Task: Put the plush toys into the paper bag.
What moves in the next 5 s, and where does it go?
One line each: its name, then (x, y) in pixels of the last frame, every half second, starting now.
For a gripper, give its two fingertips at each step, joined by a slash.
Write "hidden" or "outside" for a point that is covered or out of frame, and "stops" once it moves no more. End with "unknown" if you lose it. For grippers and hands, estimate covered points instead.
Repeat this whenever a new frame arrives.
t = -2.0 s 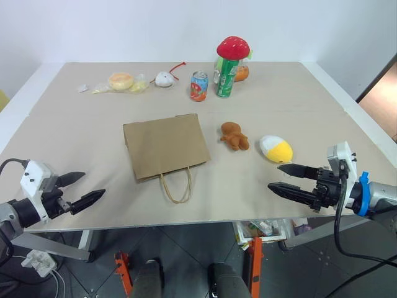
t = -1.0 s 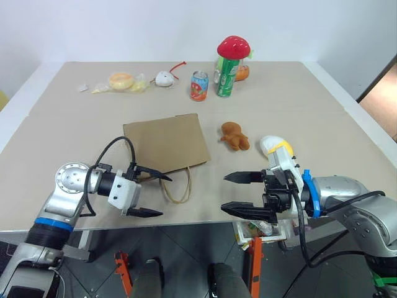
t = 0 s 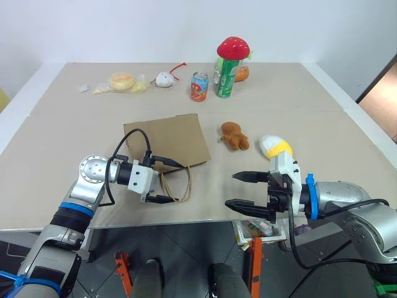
brown paper bag: (167, 147) (167, 146) (169, 143) (172, 143) (174, 142) (178, 147) (182, 142) (182, 144) (177, 149) stops
left gripper: (185, 167)/(179, 199) (183, 179)/(182, 184) (190, 150)/(189, 153) (196, 132)/(196, 135) (202, 114)/(203, 116) (200, 102)/(202, 104) (210, 77)/(213, 79) (212, 91)/(214, 94) (203, 107)/(204, 110) (202, 115)/(203, 118) (198, 118)/(200, 121)
right gripper: (232, 176)/(225, 203) (232, 176)/(225, 203) (230, 170)/(221, 196) (214, 155)/(207, 169) (197, 140)/(194, 143) (192, 153)/(189, 156) (188, 156)/(185, 160) (190, 154)/(187, 157) (227, 142)/(218, 148) (298, 130)/(272, 141) (285, 139)/(265, 153)

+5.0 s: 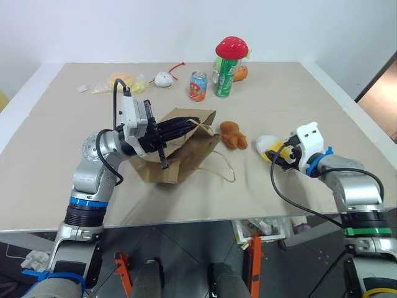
yellow and white plush toy: (273, 148) (270, 146) (250, 140) (230, 134) (205, 132) (188, 148) (190, 148) (182, 153) (181, 151) (181, 148) (180, 148)
brown plush toy: (233, 135) (233, 135) (233, 135) (233, 135) (233, 135) (233, 135) hidden (233, 135) (233, 135) (233, 135) (240, 128)
left gripper: (198, 118)/(200, 121) (196, 115)/(197, 117) (194, 106)/(195, 109) (191, 98)/(193, 100) (190, 91)/(192, 94) (192, 94)/(194, 96) (194, 97)/(197, 100) (196, 99)/(198, 102) stops
right gripper: (285, 139)/(265, 153) (280, 140)/(266, 151) (260, 135)/(247, 147) (239, 131)/(228, 142) (215, 128)/(205, 140) (197, 141)/(186, 157) (197, 132)/(186, 157) (196, 132)/(185, 157) (218, 130)/(205, 146) (241, 127)/(225, 134) (249, 124)/(238, 129)

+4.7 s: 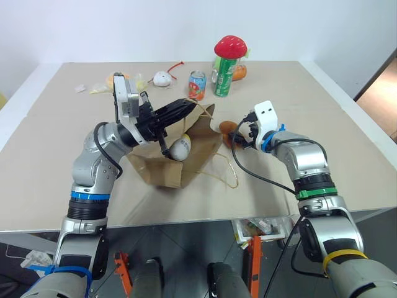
brown paper bag: (176, 148) (176, 148) (176, 148) (175, 148) (175, 147) (177, 150) (176, 150) (178, 150) (188, 142) (198, 140) (202, 142)
yellow and white plush toy: (180, 148) (180, 148) (180, 148) hidden hidden (181, 149) (179, 149) (181, 150) hidden hidden (209, 142)
brown plush toy: (233, 135) (245, 123) (257, 111) (223, 139) (189, 150) (189, 160) (187, 161) (189, 163) (196, 151) (205, 137) (202, 135)
left gripper: (194, 101)/(197, 104) (194, 101)/(197, 104) (194, 101)/(197, 104) (194, 101)/(196, 104) (194, 101)/(196, 104) (194, 101)/(196, 104) (194, 101)/(196, 104) (194, 101)/(196, 104) (189, 81)/(192, 83) (185, 102)/(187, 103) (186, 94)/(188, 96)
right gripper: (243, 130)/(228, 135) (253, 120)/(244, 125) (264, 109)/(259, 115) (229, 130)/(223, 142) (195, 134)/(187, 153) (222, 136)/(210, 156) (234, 159)/(223, 175) (227, 170)/(222, 176) (229, 136)/(226, 139) (230, 110)/(227, 113) (234, 107)/(228, 111)

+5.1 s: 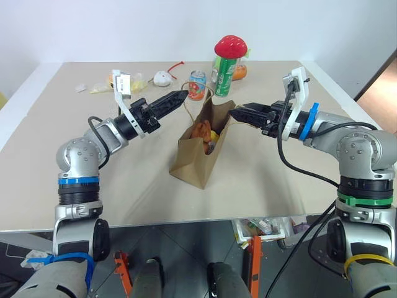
brown paper bag: (202, 142) (216, 142) (230, 143) (241, 143) (245, 144) (245, 144) (245, 144) (245, 144) (245, 144) (244, 143) (241, 142)
yellow and white plush toy: (209, 142) (223, 143) (237, 143) (247, 144) (255, 147) (254, 147) (253, 146) (253, 147) hidden hidden hidden
brown plush toy: (201, 135) (214, 136) (227, 137) (238, 138) (243, 140) (243, 140) (242, 139) (242, 139) (244, 140) (240, 139) hidden
left gripper: (187, 91)/(189, 92) (181, 95)/(183, 97) (176, 100)/(178, 102) (174, 106)/(176, 108) (176, 118)/(179, 122) (185, 124)/(189, 133) (195, 130)/(200, 144) (202, 134)/(209, 150) (208, 132)/(218, 151) (213, 137)/(224, 157) (219, 138)/(232, 159)
right gripper: (235, 107)/(228, 112) (250, 108)/(241, 116) (265, 109)/(254, 119) (279, 110)/(265, 123) (292, 105)/(281, 117) (332, 78)/(326, 85) (333, 128)/(330, 132) (298, 164)/(295, 167) (257, 151)/(254, 153) (248, 151)/(246, 154) (241, 149)/(239, 152)

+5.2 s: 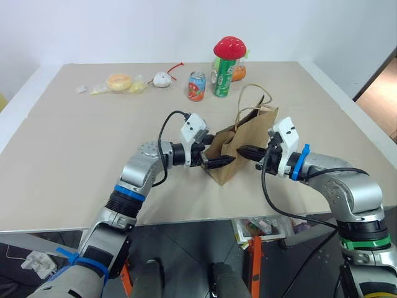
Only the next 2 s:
brown paper bag: (240, 142) (240, 140) (225, 150) (209, 159) (205, 163)
left gripper: (222, 138)/(236, 158) (225, 141)/(232, 151) (204, 148)/(210, 156) (184, 155)/(187, 160) (176, 158)/(179, 161)
right gripper: (239, 148)/(236, 150) (236, 147)/(234, 149) (251, 147)/(249, 149) (266, 147)/(263, 149) (274, 147)/(272, 150)

